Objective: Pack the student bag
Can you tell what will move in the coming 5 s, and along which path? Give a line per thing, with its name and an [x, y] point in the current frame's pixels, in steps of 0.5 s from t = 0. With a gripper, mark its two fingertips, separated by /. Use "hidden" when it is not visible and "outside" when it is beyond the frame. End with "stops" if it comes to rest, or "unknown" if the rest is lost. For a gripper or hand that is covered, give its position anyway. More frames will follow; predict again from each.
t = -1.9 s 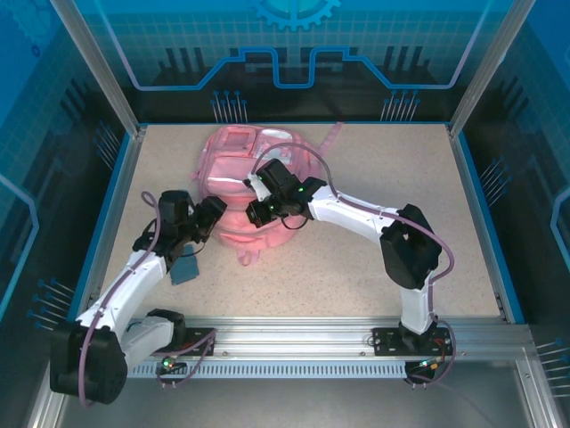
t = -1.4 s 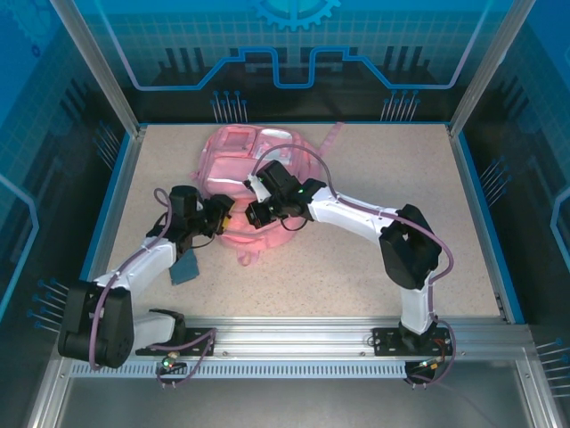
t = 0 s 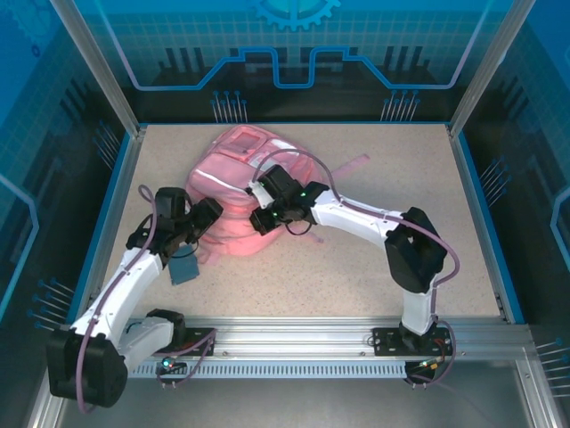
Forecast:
pink backpack: [249, 190] [248, 189] [248, 190] [263, 195] [277, 200] [282, 202] stops
robot's left gripper: [204, 224]/[218, 209] [217, 221]/[225, 211] [219, 220]/[220, 219] [226, 223]/[228, 221] [221, 224]/[235, 214] [228, 225]/[243, 217] [229, 226]/[244, 216] [230, 227]/[245, 217] [229, 227]/[244, 217] [232, 227]/[244, 219] [233, 225]/[239, 221]
robot's right gripper: [254, 224]/[255, 224] [245, 224]/[246, 224] [271, 216]/[271, 216] [292, 204]/[293, 204] [325, 189]/[344, 183] [315, 202]/[326, 197] [312, 209]/[319, 207] [305, 213]/[317, 207] [311, 214]/[314, 212] [314, 214]/[314, 214] [309, 220]/[309, 220]

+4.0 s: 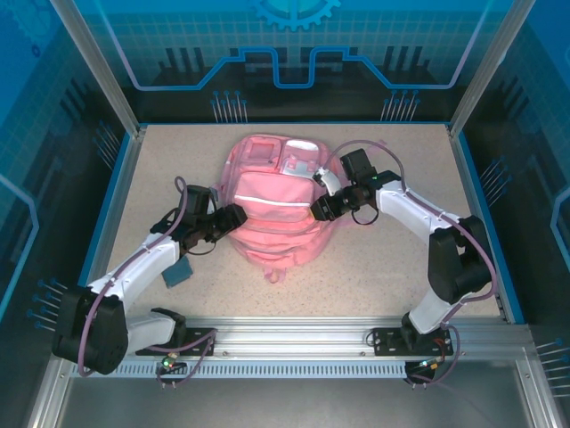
robot's left gripper: [229, 227]/[244, 217] [232, 227]/[244, 219] [233, 225]/[239, 221] [234, 224]/[238, 221] [237, 220]/[250, 215] [279, 227]/[289, 231] [284, 222]/[291, 227] [285, 223]/[285, 223] [285, 225]/[285, 225] [279, 226]/[279, 226] [260, 217]/[260, 217]
robot's right gripper: [311, 214]/[314, 212] [314, 214]/[314, 213] [309, 220]/[309, 220] [298, 226]/[299, 226] [293, 223]/[294, 223] [288, 222]/[289, 222] [288, 220]/[288, 220] [288, 219]/[291, 220] [299, 202]/[312, 212] [299, 203]/[302, 205] [319, 185]/[333, 194]

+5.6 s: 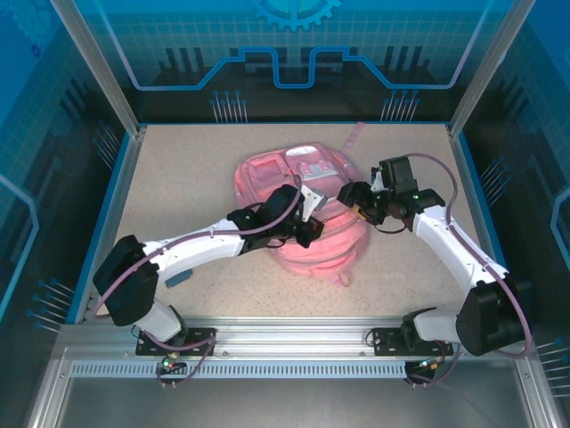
teal wallet: [175, 267] [175, 267] [175, 267] [175, 267] [175, 267] [175, 267] [175, 267] [175, 267] [175, 267] [175, 267] [186, 262]
robot's left gripper: [321, 227]/[321, 227] [322, 228]/[323, 228] [305, 225]/[305, 226] [271, 219]/[272, 219] [283, 224]/[283, 224] [301, 229]/[301, 229] [296, 228]/[296, 228] [278, 210]/[278, 210] [232, 191]/[253, 188] [171, 243]/[197, 226] [180, 257]/[203, 238]
robot's right gripper: [340, 198]/[354, 210] [335, 204]/[342, 212] [342, 204]/[343, 205] [345, 202]/[346, 203] [342, 197]/[357, 210] [332, 214]/[345, 228] [334, 216]/[337, 220] [328, 211]/[331, 214] [302, 208]/[308, 213] [290, 207]/[309, 217] [296, 208]/[316, 217]

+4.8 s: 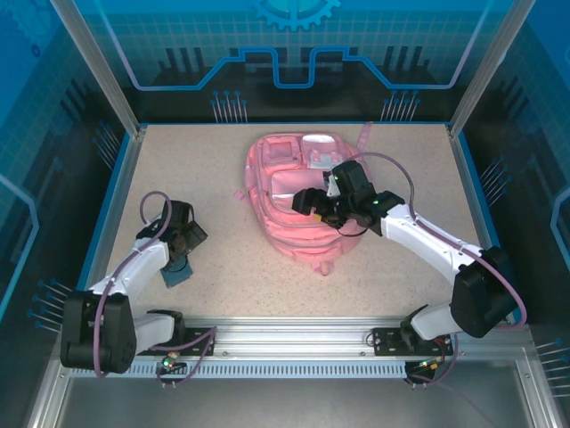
teal wallet: [175, 267] [204, 254] [226, 248] [226, 248] [232, 248] [239, 239] [247, 215] [261, 195] [264, 187] [262, 190] [257, 197]
robot's left gripper: [169, 257]/[194, 236] [206, 249]/[228, 231] [215, 223]/[240, 208] [209, 246]/[230, 235] [222, 249]/[236, 241] [227, 246]/[231, 244] [232, 216]/[233, 216] [250, 195]/[250, 194] [253, 193]/[257, 185] [257, 194]/[260, 189] [254, 197]/[255, 196]
robot's right gripper: [294, 206]/[314, 215] [297, 205]/[318, 214] [282, 205]/[306, 209] [265, 215]/[288, 215] [266, 215]/[289, 214] [268, 214]/[292, 214] [277, 203]/[299, 206] [263, 203]/[275, 206] [268, 195]/[270, 196] [266, 197]/[268, 198] [294, 193]/[311, 199]

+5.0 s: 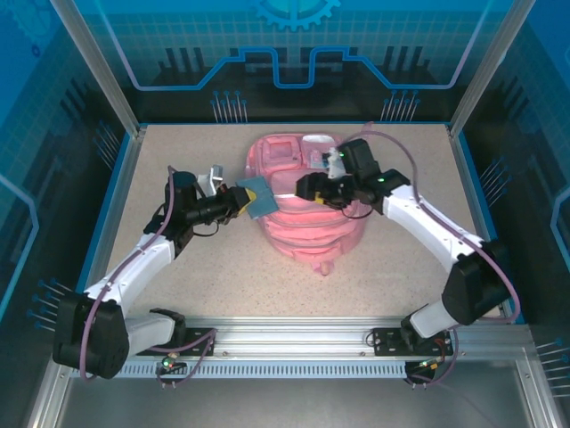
pink backpack: [308, 196] [308, 196] [306, 196] [298, 195] [290, 194] [283, 193] stops
teal wallet: [257, 197] [251, 201] [250, 202] [247, 208] [244, 214] [241, 219] [240, 221] stops
robot's left gripper: [253, 198]/[254, 196] [248, 202]/[249, 201] [248, 202]/[249, 201] [248, 206]/[249, 205] [244, 216]/[245, 215] [238, 221]/[239, 219] [236, 224]/[237, 222] stops
robot's right gripper: [296, 193]/[313, 199] [345, 197]/[360, 206] [342, 200]/[347, 202] [330, 196]/[330, 197] [299, 181]/[299, 181] [296, 195]/[310, 202] [296, 208]/[307, 216] [294, 203]/[304, 211] [294, 201]/[306, 212] stops

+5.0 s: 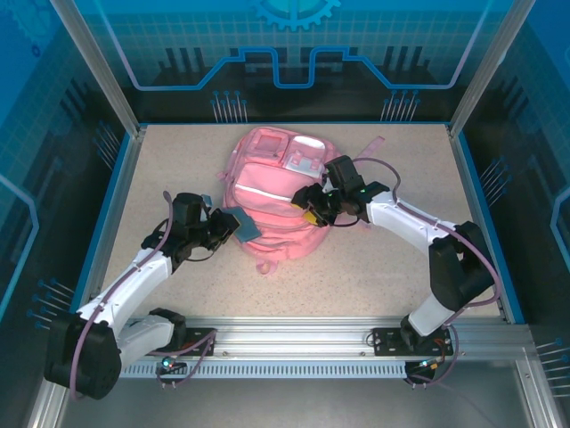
teal wallet: [239, 224] [239, 225] [245, 220] [251, 215] [255, 206] [257, 200] [257, 204] [257, 208] [275, 203] [289, 197] [291, 198]
robot's left gripper: [237, 226]/[238, 224] [237, 227]/[238, 225] [241, 219]/[242, 217] [248, 218]/[249, 216] [253, 208]/[253, 206] [253, 200]/[256, 190] [240, 212]/[247, 195] [244, 216]/[247, 208] [262, 207]/[263, 204] [280, 203]/[283, 196] [261, 212]/[266, 205]
robot's right gripper: [293, 205]/[304, 216] [292, 202]/[296, 207] [291, 196]/[292, 198] [293, 190]/[293, 192] [295, 193]/[296, 194] [298, 194]/[298, 194] [299, 195]/[299, 196] [300, 196]/[300, 197] [301, 196]/[301, 197] [309, 193]/[311, 196] [308, 219]/[311, 220]

